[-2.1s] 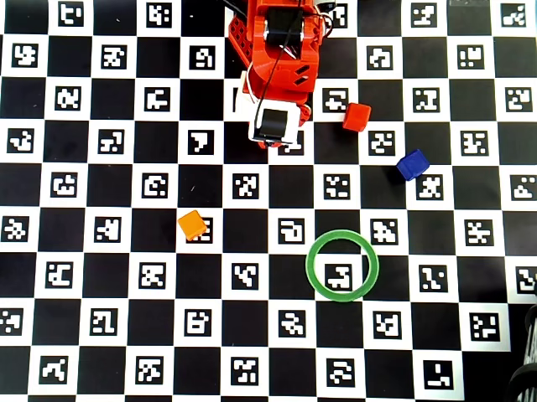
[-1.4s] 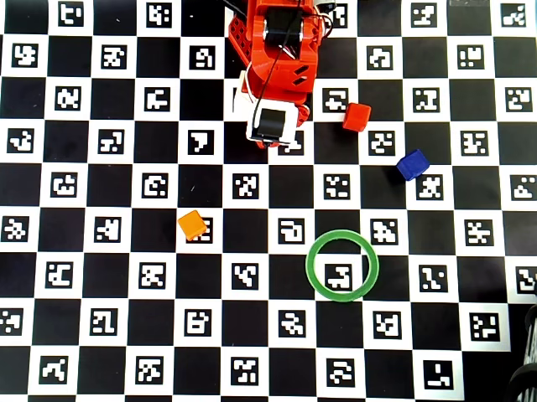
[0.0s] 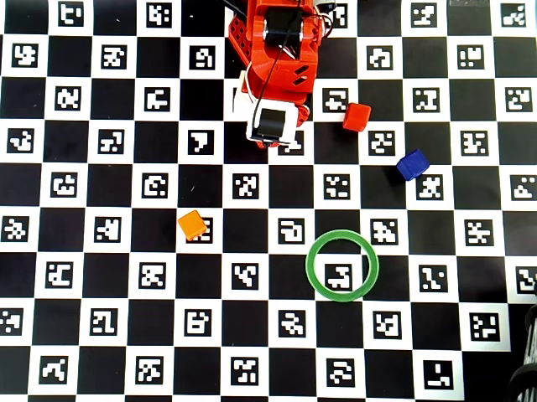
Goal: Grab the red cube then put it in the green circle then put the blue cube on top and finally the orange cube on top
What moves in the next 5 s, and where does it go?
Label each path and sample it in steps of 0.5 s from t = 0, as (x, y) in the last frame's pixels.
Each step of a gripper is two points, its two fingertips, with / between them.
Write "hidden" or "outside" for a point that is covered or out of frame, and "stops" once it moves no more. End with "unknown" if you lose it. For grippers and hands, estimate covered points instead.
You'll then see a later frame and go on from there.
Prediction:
red robot gripper: (268, 141)/(268, 146) (272, 138)/(272, 144) (292, 126)/(296, 137) (336, 114)/(340, 150) (364, 111)/(365, 177) (374, 108)/(370, 179) (370, 99)/(356, 165) (365, 93)/(355, 157) (366, 93)/(366, 158) (366, 96)/(368, 161) (365, 99)/(368, 165)

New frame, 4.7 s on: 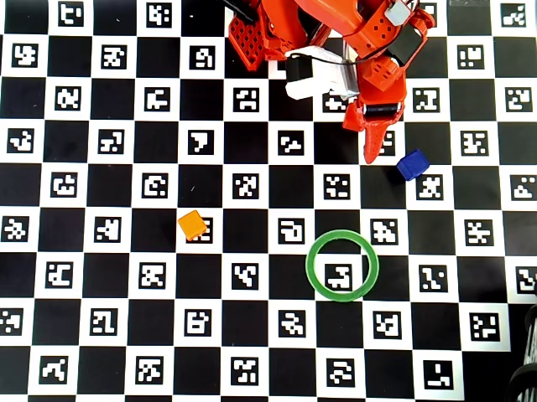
red cube: (357, 117) (357, 117) (357, 117) (357, 118) (356, 119) (356, 121) (355, 122) (354, 124) (352, 129) (352, 144) (353, 169)
red robot gripper: (366, 97)/(368, 162) (365, 100)/(367, 167) (364, 102)/(366, 172) (363, 104)/(364, 175) (361, 107)/(359, 172) (359, 109)/(354, 169) (359, 111)/(353, 147) (357, 113)/(352, 138) (355, 118)/(351, 143) (354, 132)/(351, 157) (352, 157)/(353, 182)

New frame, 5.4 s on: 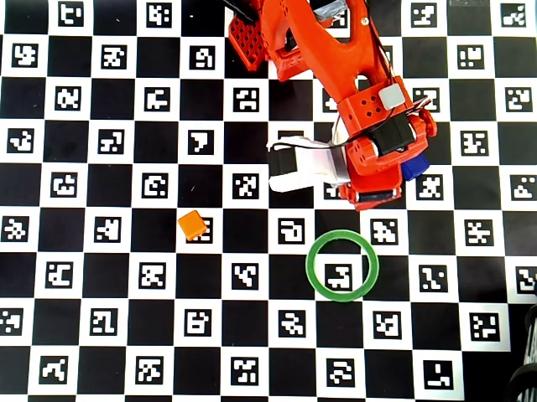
red cube: (353, 188) (356, 218) (348, 242) (350, 264) (344, 266) stops
red robot gripper: (352, 177)/(355, 202) (355, 206)/(358, 231) (347, 230)/(350, 254) (349, 252)/(352, 276) (343, 255)/(345, 280) (341, 254)/(344, 289) (344, 254)/(347, 298) (357, 222)/(355, 273) (387, 172)/(383, 227) (403, 152)/(404, 207) (407, 151)/(413, 206)

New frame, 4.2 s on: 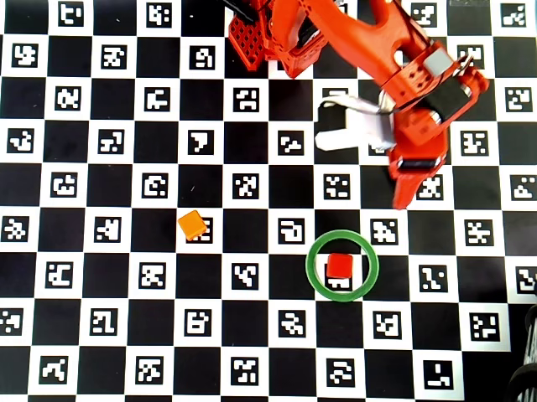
red robot gripper: (401, 152)/(399, 209) (405, 152)/(408, 207) (409, 151)/(417, 205) (413, 152)/(425, 204) (413, 156)/(426, 209) (412, 159)/(427, 212) (411, 161)/(429, 209) (412, 163)/(430, 205) (413, 162)/(427, 190) (419, 167)/(430, 190) (399, 199)/(406, 224)

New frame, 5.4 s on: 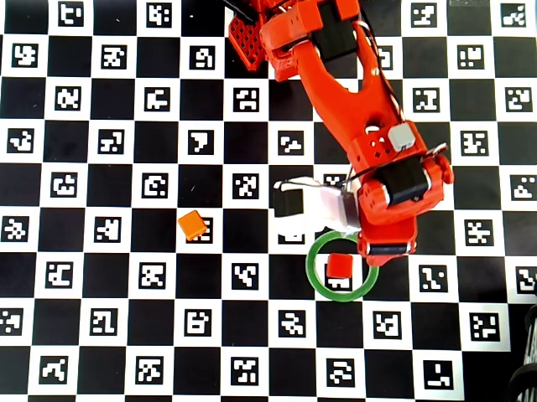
red robot gripper: (370, 231)/(372, 256) (349, 248)/(347, 272) (342, 255)/(341, 279) (340, 253)/(339, 278) (310, 237)/(309, 278) (280, 221)/(279, 277) (250, 208)/(250, 276) (218, 211)/(222, 273) (187, 214)/(195, 269) (187, 215)/(200, 270) (186, 215)/(207, 269)

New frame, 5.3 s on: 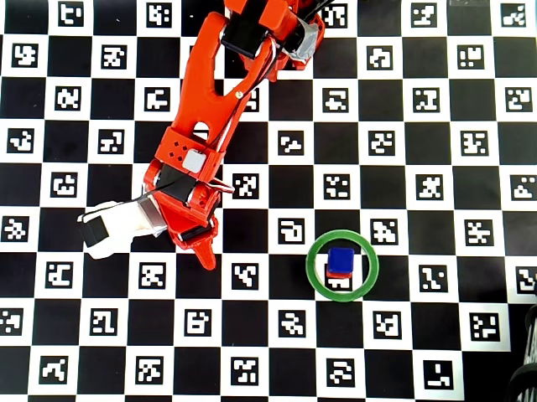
red robot gripper: (185, 214)/(211, 268) (190, 213)/(201, 236) (190, 213)/(200, 236) (274, 229)/(277, 254) (341, 240)/(339, 265) (342, 244)/(339, 270) (339, 247)/(337, 272) (342, 245)/(341, 271) (344, 246)/(343, 272) (348, 245)/(348, 287) (352, 244)/(353, 305)

